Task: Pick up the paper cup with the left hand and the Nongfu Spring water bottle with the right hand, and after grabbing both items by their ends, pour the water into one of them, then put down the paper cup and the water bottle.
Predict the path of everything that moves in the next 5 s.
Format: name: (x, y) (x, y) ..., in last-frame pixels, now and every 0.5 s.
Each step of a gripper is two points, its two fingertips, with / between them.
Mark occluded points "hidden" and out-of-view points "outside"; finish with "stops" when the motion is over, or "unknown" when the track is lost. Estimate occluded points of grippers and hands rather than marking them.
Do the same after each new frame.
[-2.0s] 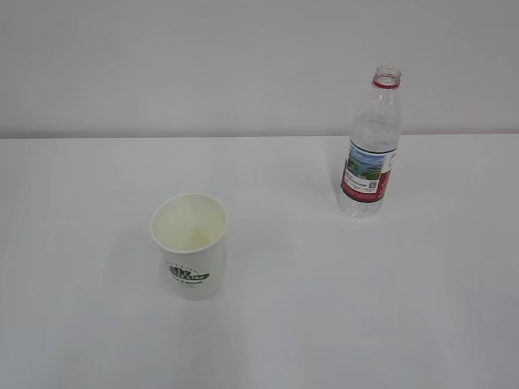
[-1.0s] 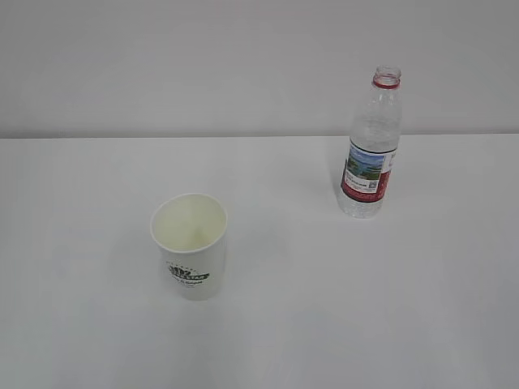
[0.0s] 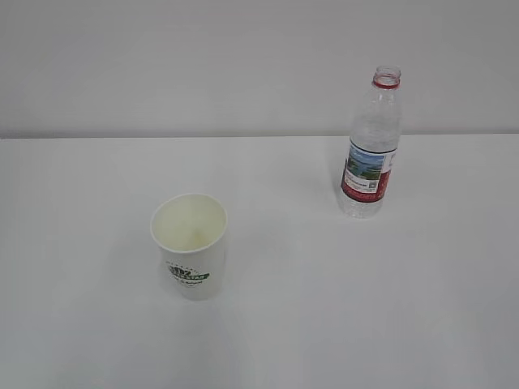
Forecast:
robot's left gripper: outside outside outside outside outside outside outside outside outside outside/(2, 76) outside/(34, 137)
robot's right gripper: outside outside outside outside outside outside outside outside outside (515, 98)/outside (488, 141)/outside

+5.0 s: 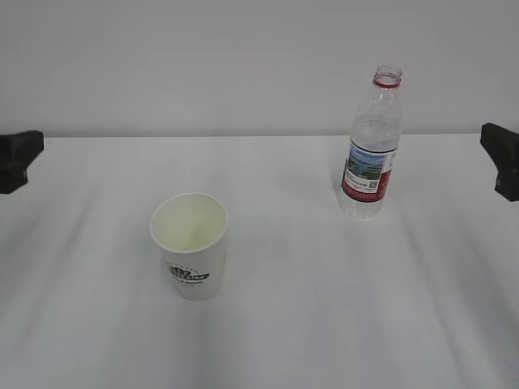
robot's left gripper: outside/(34, 137) (11, 201)/(53, 208) (15, 280)/(55, 289) (34, 271)/(70, 283) (33, 271)/(69, 283) (49, 275)/(84, 291) (88, 295)/(116, 328) (110, 258)/(139, 297) (135, 266)/(159, 305) (160, 254)/(183, 295) (172, 245)/(195, 286)
robot's right gripper: (488, 141)/outside (476, 186)/outside (458, 259)/(506, 244) (452, 261)/(499, 245) (450, 261)/(497, 245) (443, 265)/(489, 246) (434, 268)/(477, 246) stops

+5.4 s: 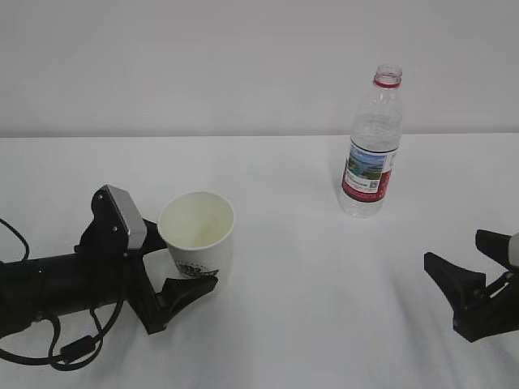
white paper cup with green logo: (198, 241) (202, 236) (203, 227) (195, 229) (179, 222) (172, 212) (170, 208) (169, 210) stops
clear water bottle with red label: (371, 148) (371, 148) (371, 148) (371, 148) (371, 148) (371, 148) (371, 148) (371, 148) (373, 146) (372, 142) (365, 138)
robot's left gripper: (187, 240)/(211, 281) (197, 234)/(220, 274) (202, 228)/(222, 261) (196, 238)/(217, 271) (179, 220)/(200, 258) (177, 209)/(197, 251) (177, 210)/(197, 252) (177, 212)/(196, 254) stops
robot's right gripper: (432, 269)/(475, 246) (432, 269)/(475, 246) (432, 269)/(475, 246) (434, 268)/(478, 245) (428, 262)/(471, 239) (409, 226)/(450, 202) (386, 234)/(421, 214) (369, 214)/(403, 195) (359, 209)/(390, 193) (350, 185)/(381, 169) (340, 175)/(369, 160)

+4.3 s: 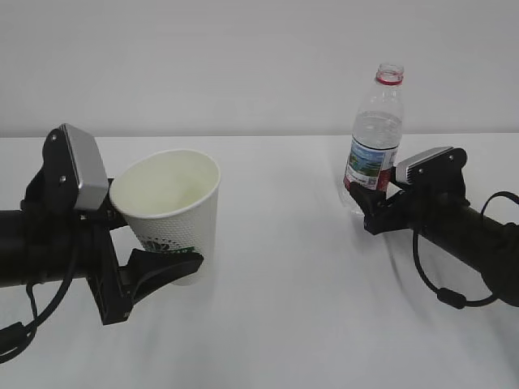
white paper cup with green logo: (168, 212) (167, 213) (167, 213) (167, 214) (167, 214) (171, 217) (181, 225) (185, 227) (197, 243) (213, 270) (242, 254)
clear water bottle with red label: (374, 144) (367, 139) (361, 135) (361, 135) (360, 135) (361, 135) (371, 127) (393, 109) (404, 110) (405, 124) (401, 134)
robot's left gripper: (175, 214)/(195, 256) (175, 214)/(195, 256) (175, 215)/(194, 257) (174, 215)/(194, 257) (174, 215)/(193, 257) (176, 216)/(195, 257) (192, 229)/(208, 273) (198, 230)/(212, 278) (215, 241)/(226, 294) (221, 266)/(231, 320) (247, 254)/(257, 305)
robot's right gripper: (355, 194)/(386, 178) (342, 178)/(371, 163) (339, 176)/(366, 161) (333, 173)/(365, 156) (330, 172)/(356, 159) (327, 177)/(350, 163) (335, 173)/(359, 156) (352, 155)/(381, 134) (353, 185)/(378, 159) (353, 198)/(377, 169) (352, 210)/(376, 179)

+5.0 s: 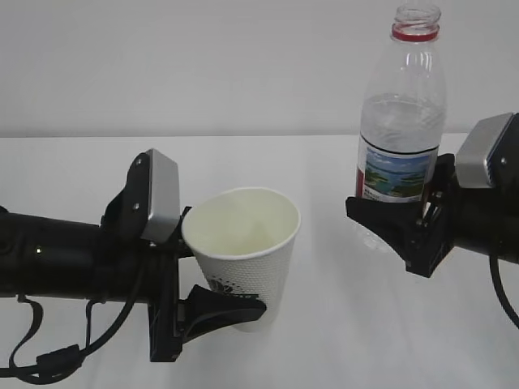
white paper cup with green logo: (242, 254) (262, 257) (278, 258) (282, 249) (286, 237) (289, 222) (293, 208) (294, 208) (293, 207) (291, 204) (291, 202)
clear water bottle with red label: (401, 134) (399, 134) (397, 125) (393, 88) (391, 65) (390, 56) (388, 47) (383, 42) (380, 38) stops
robot's left gripper: (247, 254)/(257, 305) (275, 259)/(283, 315) (279, 259)/(287, 317) (283, 259)/(291, 317) (286, 239)/(297, 294) (289, 213)/(303, 259) (291, 211)/(304, 258) (293, 212)/(305, 258) (291, 212)/(303, 258) (289, 206)/(304, 250) (289, 206)/(304, 250)
robot's right gripper: (352, 210)/(376, 179) (354, 215)/(376, 180) (367, 195)/(391, 155) (365, 141)/(392, 99) (365, 110)/(391, 62) (371, 103)/(395, 53) (377, 77)/(402, 26) (379, 65)/(402, 12) (380, 51)/outside (382, 38)/outside (384, 44)/outside

